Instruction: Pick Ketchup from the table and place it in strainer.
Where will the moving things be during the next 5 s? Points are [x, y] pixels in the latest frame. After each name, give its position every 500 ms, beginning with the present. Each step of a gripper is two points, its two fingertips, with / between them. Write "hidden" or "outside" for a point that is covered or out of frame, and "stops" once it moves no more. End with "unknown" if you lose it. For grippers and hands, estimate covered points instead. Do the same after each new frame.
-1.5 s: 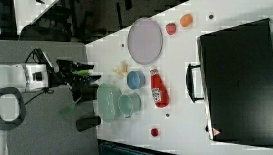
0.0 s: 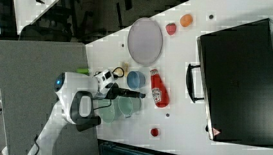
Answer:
red ketchup bottle: [160, 89] [160, 89] [158, 89] [156, 89] [153, 88] [134, 93] [109, 99] [93, 102] [88, 101] [98, 103] [108, 105]
robot gripper: [145, 95]/[142, 95] [150, 85]/[145, 85] [154, 84]/[149, 84] [157, 87]/[152, 86] [161, 89]/[155, 89] [144, 95]/[138, 95] [119, 101]/[113, 101] [103, 103]/[96, 104] [97, 103]/[91, 104] [104, 106]/[98, 107] [110, 110]/[105, 110]

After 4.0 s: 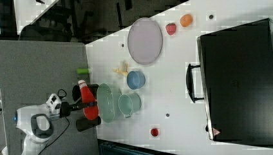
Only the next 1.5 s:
red ketchup bottle: [88, 101] [98, 103] [108, 105] [110, 106]
robot gripper: [97, 103]/[91, 104] [104, 106]/[98, 107] [110, 110]/[105, 110] [104, 106]/[97, 108]

